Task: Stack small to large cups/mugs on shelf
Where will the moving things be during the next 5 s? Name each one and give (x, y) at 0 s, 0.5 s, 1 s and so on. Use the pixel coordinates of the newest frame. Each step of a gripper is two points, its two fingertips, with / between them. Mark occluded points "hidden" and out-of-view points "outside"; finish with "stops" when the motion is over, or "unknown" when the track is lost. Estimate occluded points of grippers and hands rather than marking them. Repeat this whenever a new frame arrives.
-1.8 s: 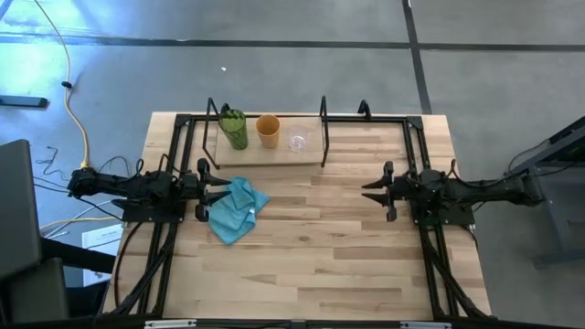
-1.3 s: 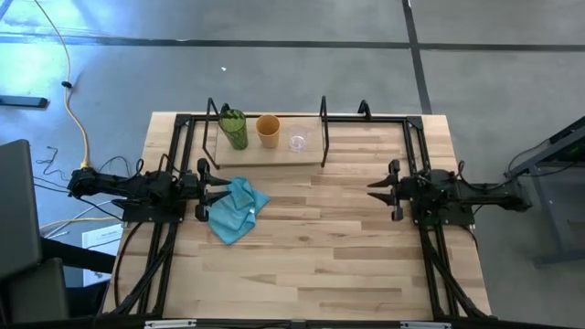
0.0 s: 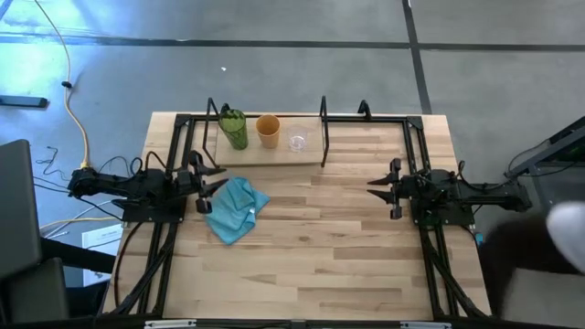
robot's left gripper: (227, 171)/(228, 179) (221, 164)/(224, 172) (216, 163)/(219, 172) (222, 163)/(224, 172) (228, 173)/(227, 182) (228, 178)/(228, 187) (230, 182)/(230, 190) stops

